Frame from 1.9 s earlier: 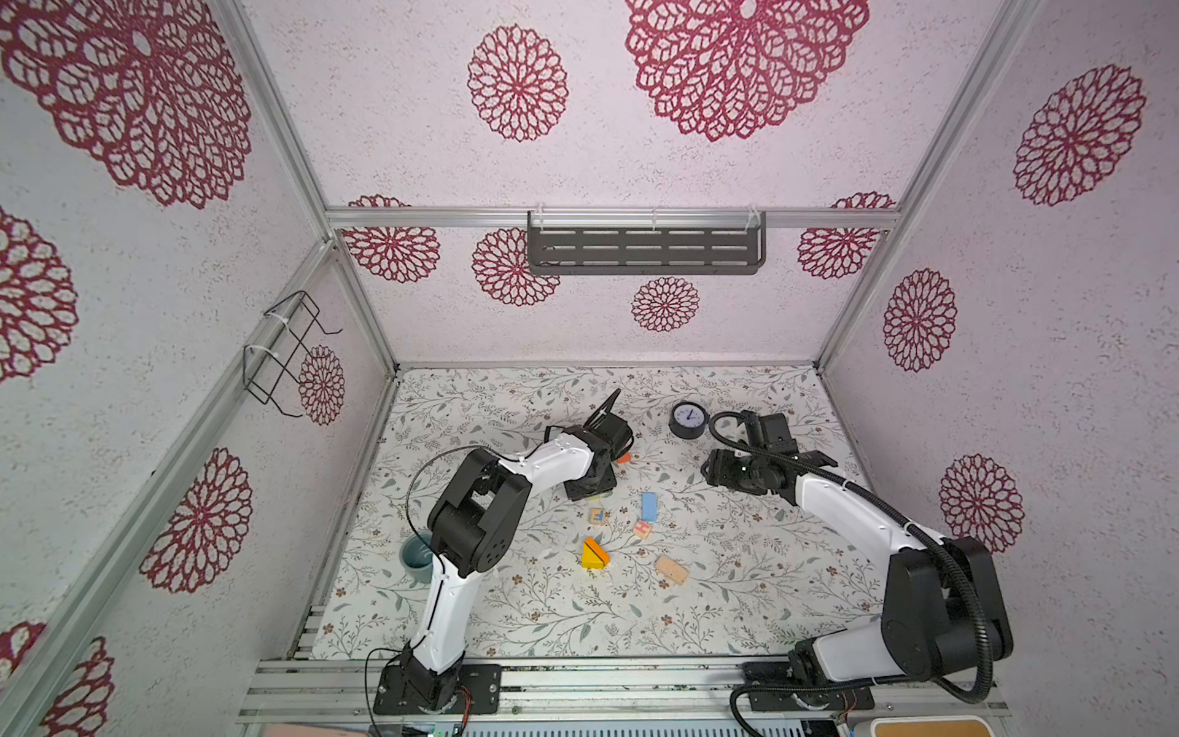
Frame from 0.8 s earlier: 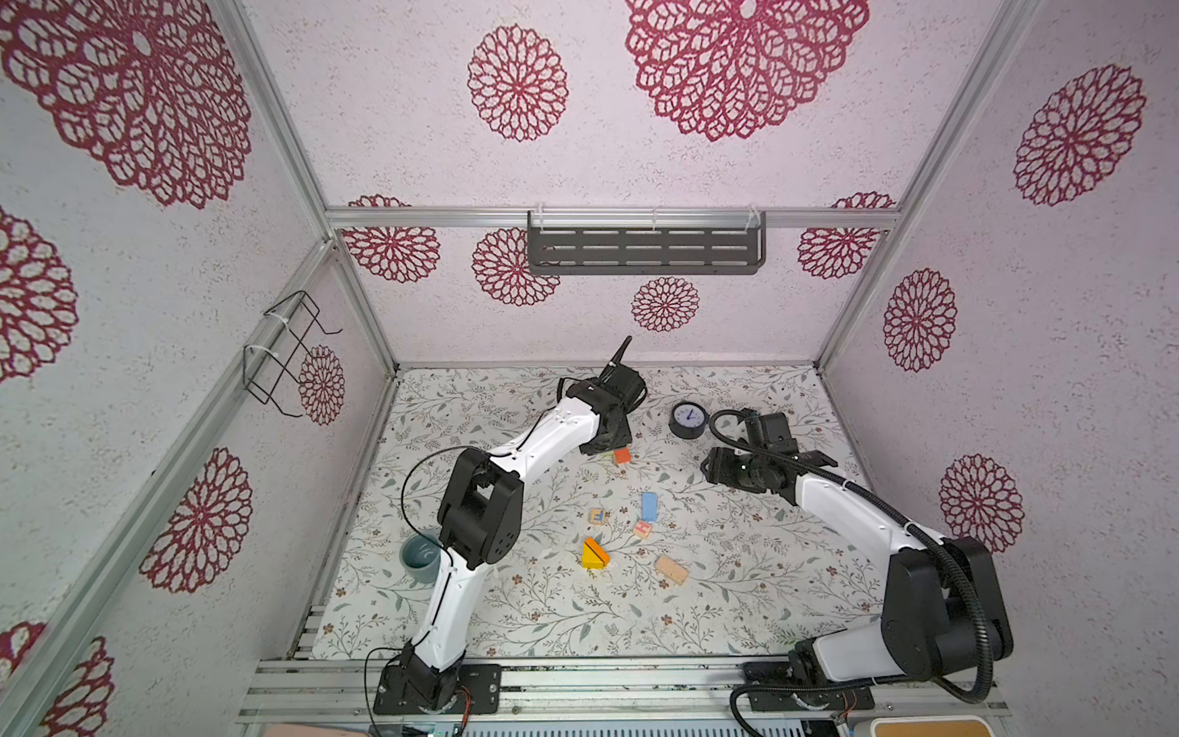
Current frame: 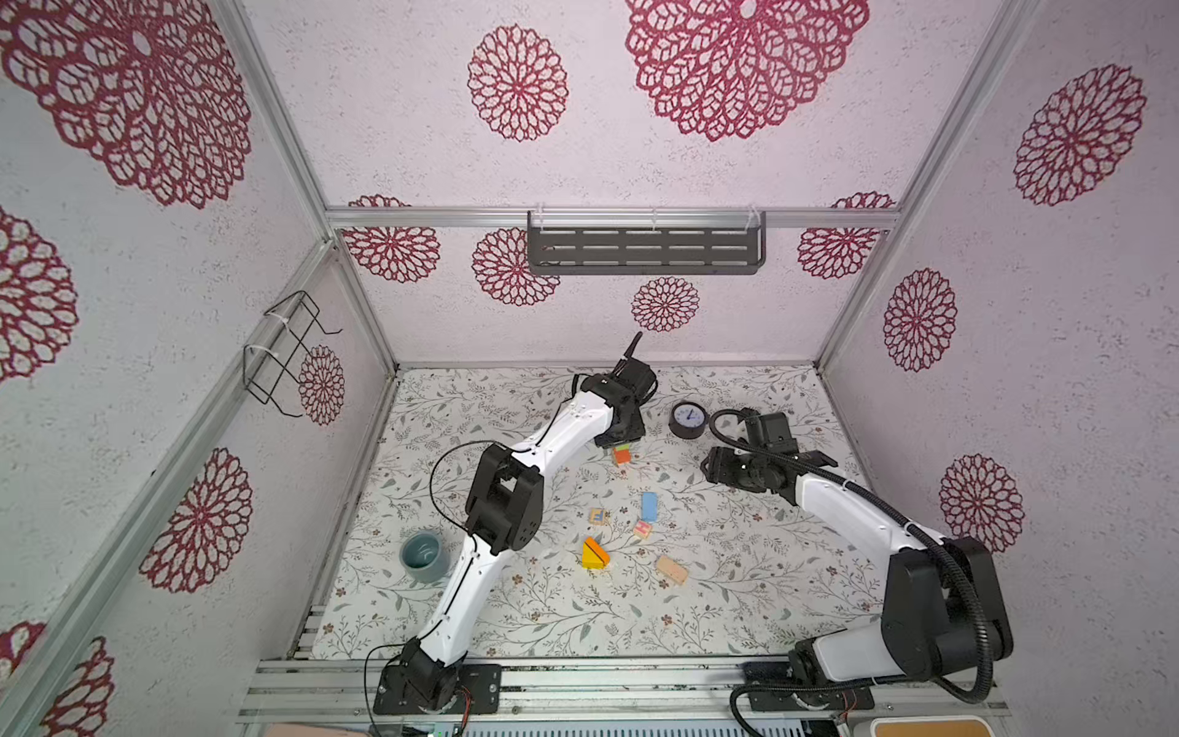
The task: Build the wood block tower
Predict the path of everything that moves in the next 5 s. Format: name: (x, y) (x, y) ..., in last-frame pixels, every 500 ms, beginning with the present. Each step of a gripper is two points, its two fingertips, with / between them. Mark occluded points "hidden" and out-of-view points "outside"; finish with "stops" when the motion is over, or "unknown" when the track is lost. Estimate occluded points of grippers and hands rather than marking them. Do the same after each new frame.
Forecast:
robot's left gripper: (613, 440)/(629, 436) (614, 443)/(630, 439) (603, 445)/(635, 436) (534, 436)/(578, 417) (503, 492)/(548, 473) (482, 504)/(526, 481) stops
robot's right gripper: (702, 466)/(728, 473) (702, 465)/(727, 471) (702, 468)/(727, 475) (674, 458)/(702, 460) (627, 457)/(659, 454) (607, 449)/(640, 444) (607, 452)/(638, 446) stops

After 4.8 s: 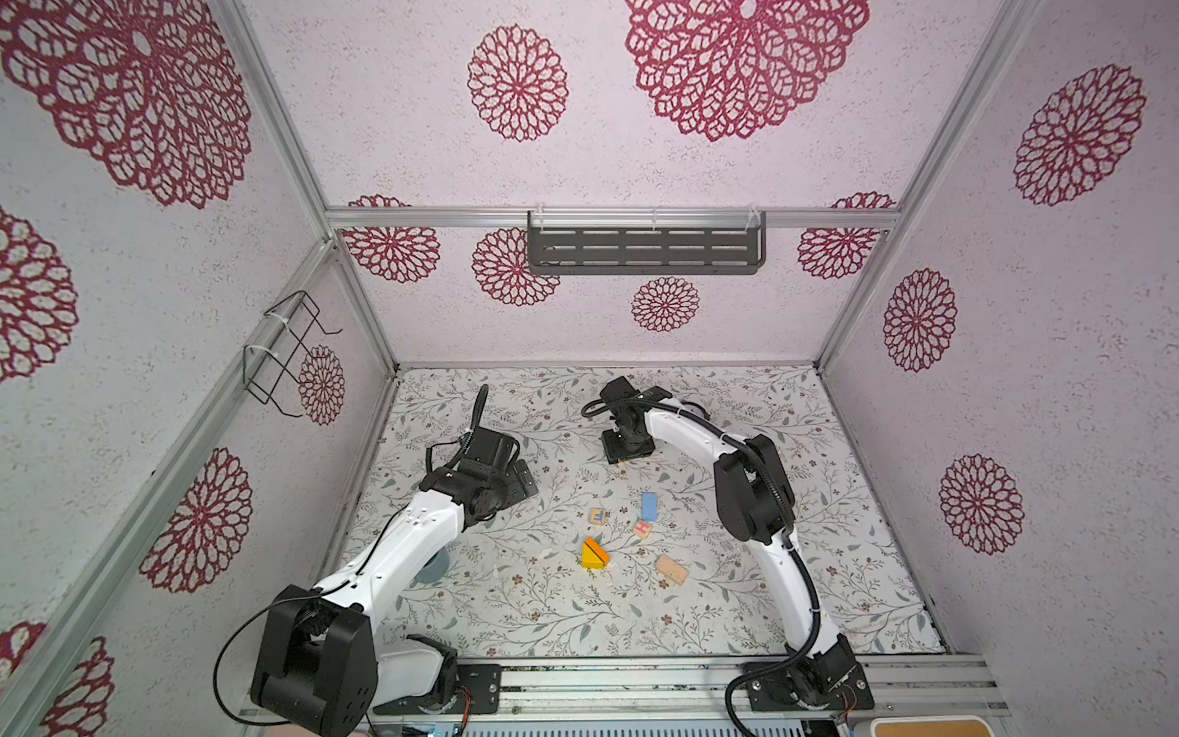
robot's left gripper: (484, 504)/(527, 482) (484, 504)/(527, 482) (484, 505)/(527, 483) (485, 505)/(528, 483) (485, 505)/(528, 483) (486, 505)/(529, 483) (489, 497)/(532, 476) (504, 485)/(551, 470) (512, 504)/(558, 490) stops
robot's right gripper: (610, 458)/(631, 454) (610, 454)/(628, 450) (610, 459)/(627, 456) (612, 459)/(625, 456) (613, 459)/(625, 456) (608, 460)/(633, 454) (610, 458)/(641, 451) (651, 464)/(667, 461) (657, 507)/(683, 504) (639, 522)/(664, 517) (631, 537)/(656, 532)

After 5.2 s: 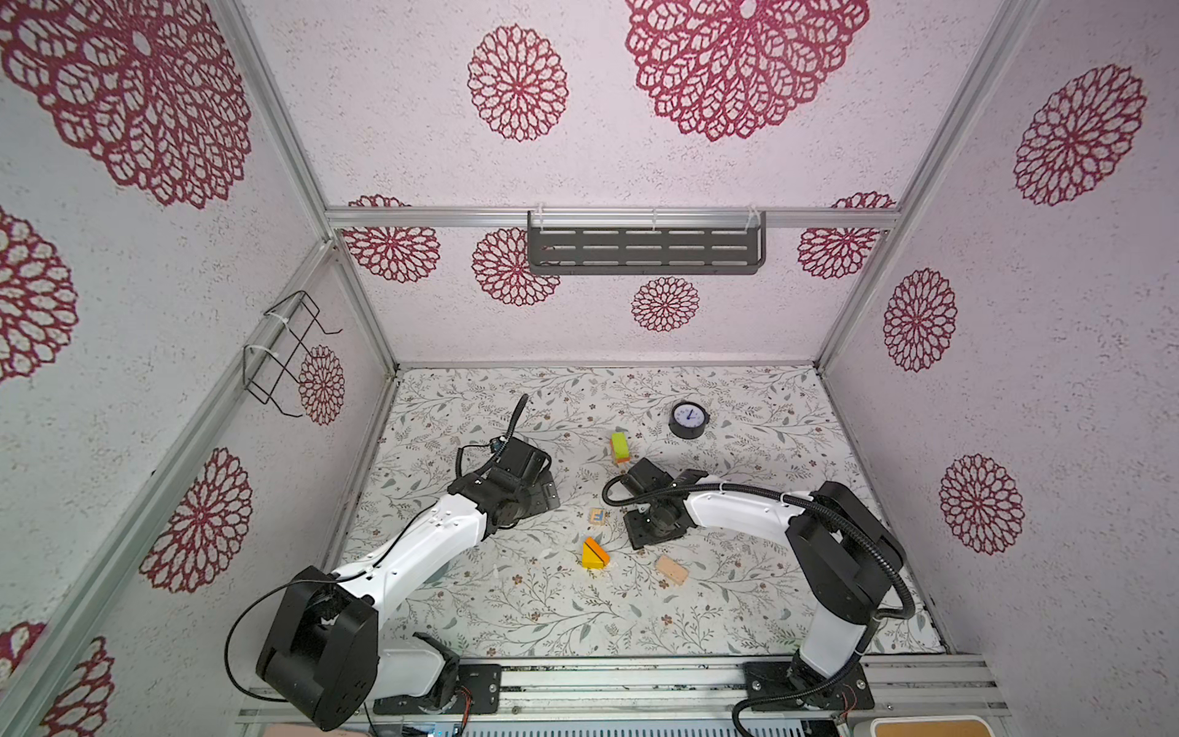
robot's right gripper: (631, 539)/(656, 533) (630, 533)/(650, 528) (626, 532)/(651, 526) (626, 531)/(650, 526) (628, 532)/(650, 528) (619, 528)/(640, 523) (626, 533)/(644, 529) (630, 533)/(643, 529) (620, 474)/(633, 471) (620, 444)/(633, 441) (615, 438)/(628, 436)

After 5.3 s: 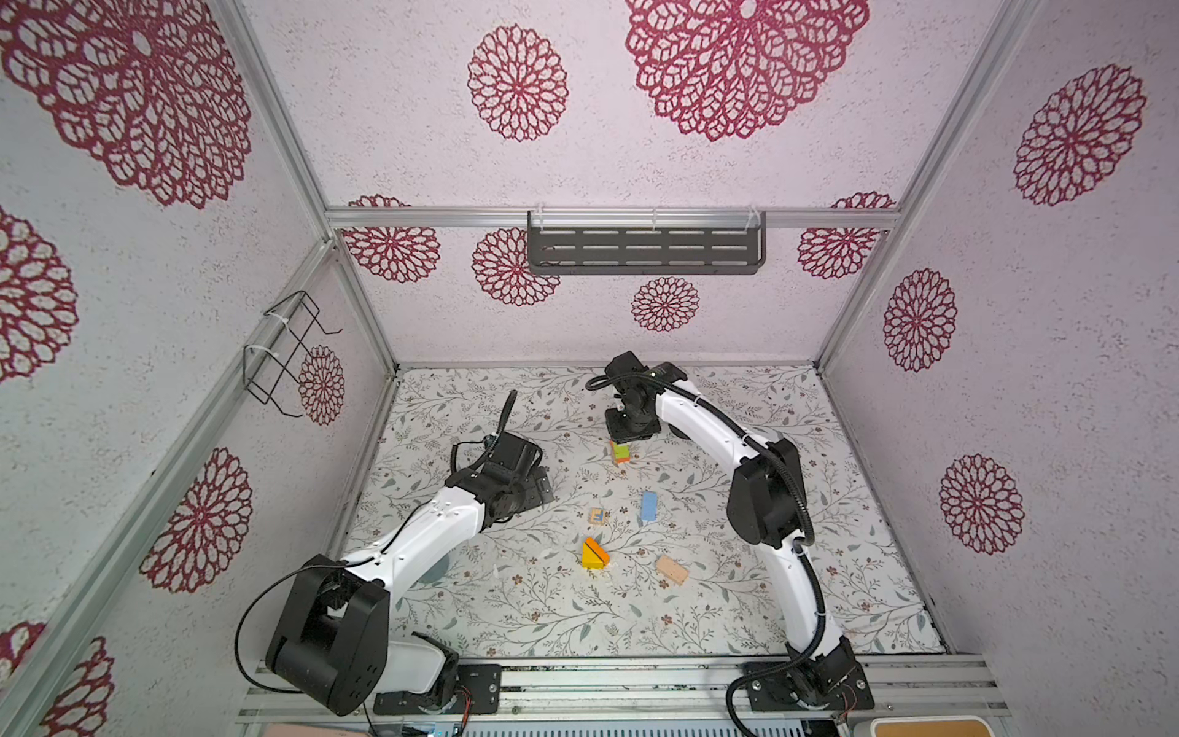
robot's left gripper: (498, 504)/(543, 488) (498, 504)/(543, 488) (498, 505)/(543, 489) (498, 505)/(543, 489) (499, 505)/(543, 490) (502, 504)/(548, 490) (533, 486)/(575, 481) (565, 494)/(602, 496) (579, 509)/(611, 512) (593, 520)/(620, 522) (592, 518)/(613, 519)
robot's right gripper: (617, 438)/(630, 436) (616, 439)/(628, 437) (615, 435)/(627, 433) (612, 435)/(624, 433) (609, 434)/(626, 432) (608, 434)/(628, 432) (623, 424)/(651, 421) (681, 448)/(716, 449) (699, 461)/(735, 465) stops

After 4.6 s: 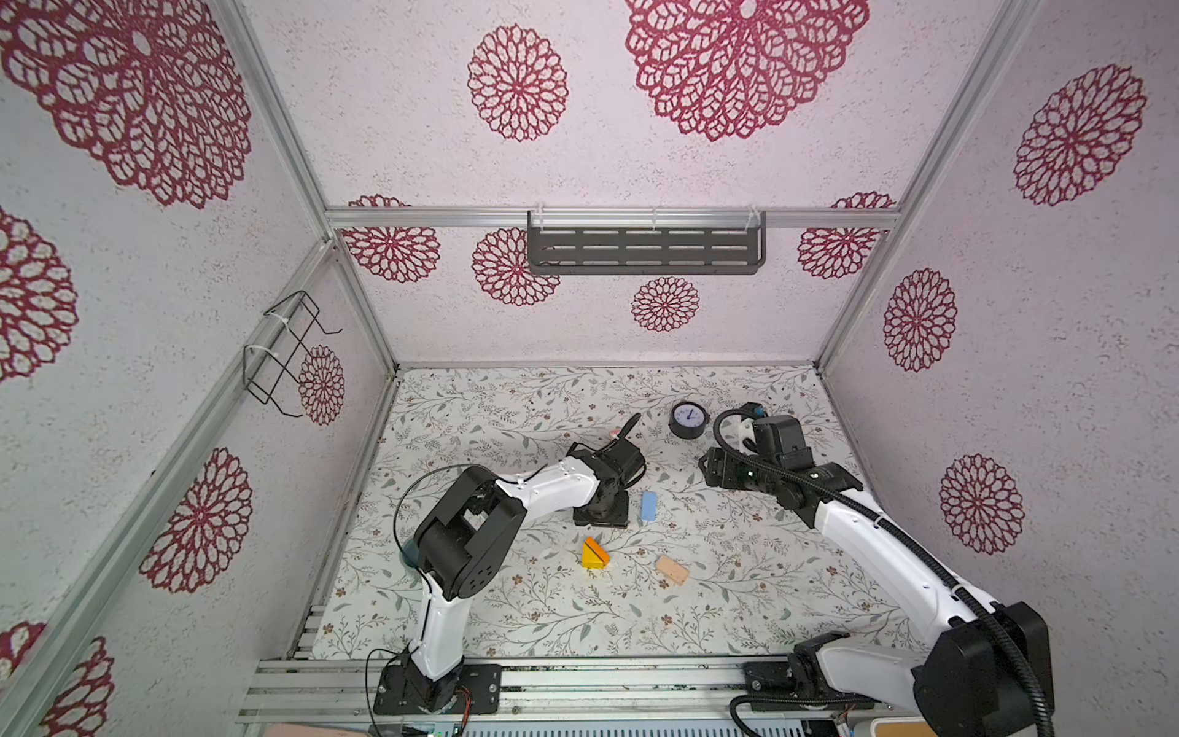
robot's left gripper: (592, 520)/(620, 522) (592, 518)/(611, 519) (597, 501)/(610, 501) (591, 498)/(617, 501) (540, 487)/(588, 486) (502, 508)/(551, 499) stops
robot's right gripper: (701, 463)/(736, 467) (699, 464)/(734, 467) (699, 463)/(733, 466) (696, 468)/(731, 471) (662, 494)/(689, 490) (616, 506)/(640, 496) (604, 516)/(626, 504) (607, 514)/(623, 505) (611, 512)/(624, 504) (601, 483)/(615, 476) (611, 451)/(626, 447)

